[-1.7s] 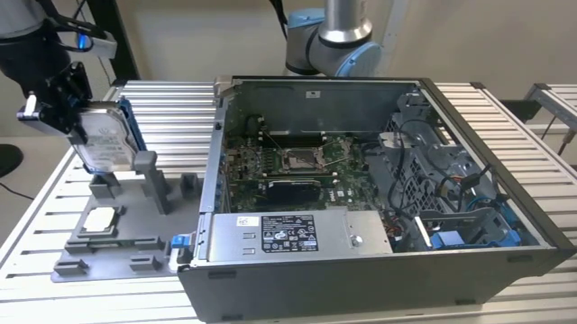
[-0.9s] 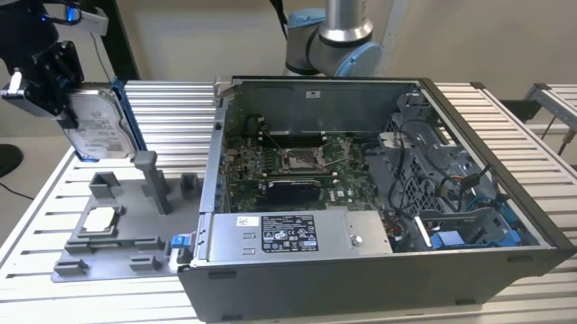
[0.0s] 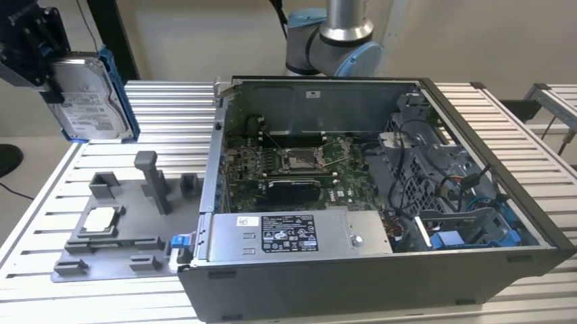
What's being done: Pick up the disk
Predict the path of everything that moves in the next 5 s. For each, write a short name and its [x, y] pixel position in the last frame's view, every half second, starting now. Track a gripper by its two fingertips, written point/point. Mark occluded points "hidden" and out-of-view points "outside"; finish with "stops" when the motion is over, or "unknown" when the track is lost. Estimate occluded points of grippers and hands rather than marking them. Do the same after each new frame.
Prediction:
hard disk in blue caddy: [92, 99] [85, 86] [79, 73] [72, 61] [69, 50] [79, 50] [91, 50] [110, 50] [129, 50] [146, 51] [163, 51]
black two-finger gripper: [54, 102]/[59, 95] [47, 88]/[52, 82] [39, 75]/[45, 69] [31, 62]/[38, 56] [27, 51]/[34, 46] [38, 51]/[44, 46] [50, 51]/[56, 46] [71, 51]/[77, 46] [93, 51]/[98, 46] [112, 51]/[117, 46] [130, 52]/[135, 46]

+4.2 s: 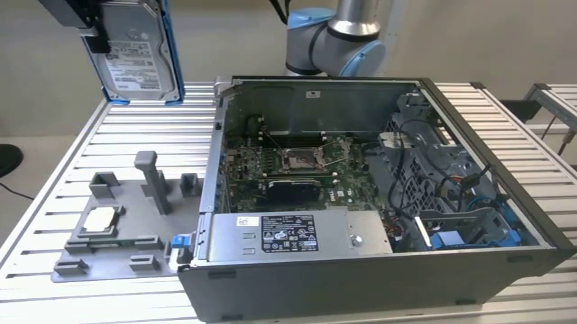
hard disk in blue caddy: [136, 50] [153, 51] [170, 51] [186, 51] [203, 51] [220, 51] [236, 51] [252, 51] [269, 51] [285, 51] [300, 51]
black two-finger gripper: [101, 51]/[106, 46] [119, 52]/[124, 46] [138, 52]/[142, 46] [156, 52]/[159, 46] [174, 52]/[177, 46] [191, 52]/[194, 46] [209, 52]/[211, 46] [226, 53]/[228, 46] [244, 53]/[245, 47] [261, 53]/[262, 47] [278, 53]/[278, 47]

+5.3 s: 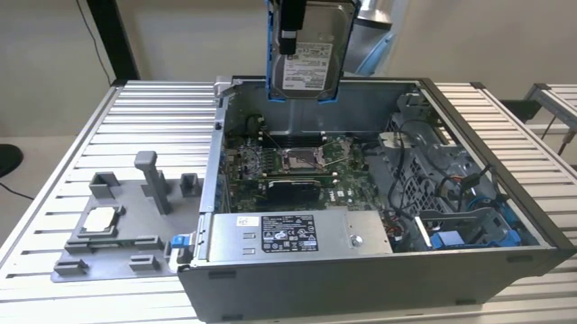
hard disk in blue caddy: [309, 51] [317, 52] [319, 55] [321, 60] [324, 68] [327, 75] [330, 82] [332, 90] [334, 95] [338, 104] [341, 113]
black two-finger gripper: [288, 53]/[288, 47] [295, 54]/[295, 47] [296, 57]/[296, 51] [297, 63]/[297, 57] [299, 71]/[299, 64] [301, 79]/[301, 72] [303, 88]/[303, 80] [306, 96]/[305, 88] [307, 101]/[306, 93] [308, 111]/[308, 102] [311, 121]/[310, 111]

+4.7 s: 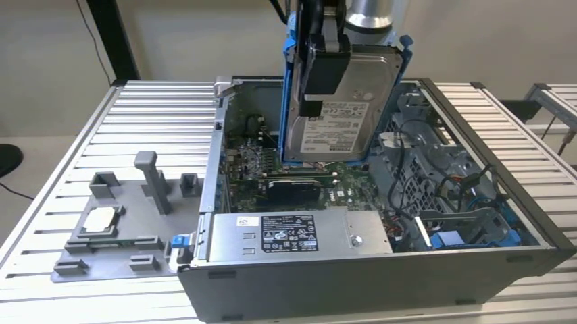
hard disk in blue caddy: [339, 108] [343, 116] [347, 123] [351, 134] [356, 139] [360, 139] [372, 137] [386, 136] [402, 135] [422, 136] [442, 136]
black two-finger gripper: [309, 115]/[308, 106] [311, 124]/[311, 115] [314, 133]/[313, 123] [317, 145]/[315, 134] [321, 151]/[319, 140] [325, 150]/[324, 140] [339, 149]/[336, 138] [354, 148]/[351, 137] [371, 147]/[367, 136] [393, 148]/[388, 137] [414, 148]/[409, 138]

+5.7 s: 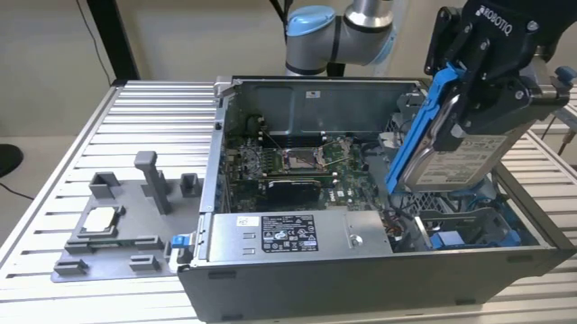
hard disk in blue caddy: [470, 137] [487, 143] [500, 148] [514, 154] [517, 158] [521, 163] [525, 167] [522, 168] [519, 168] stops
black two-finger gripper: [444, 149]/[438, 139] [463, 155]/[456, 145] [478, 161]/[470, 150] [493, 167]/[485, 156] [498, 171]/[490, 160] [502, 175]/[494, 164] [507, 179]/[499, 168] [504, 180]/[496, 169] [501, 180]/[493, 169] stops

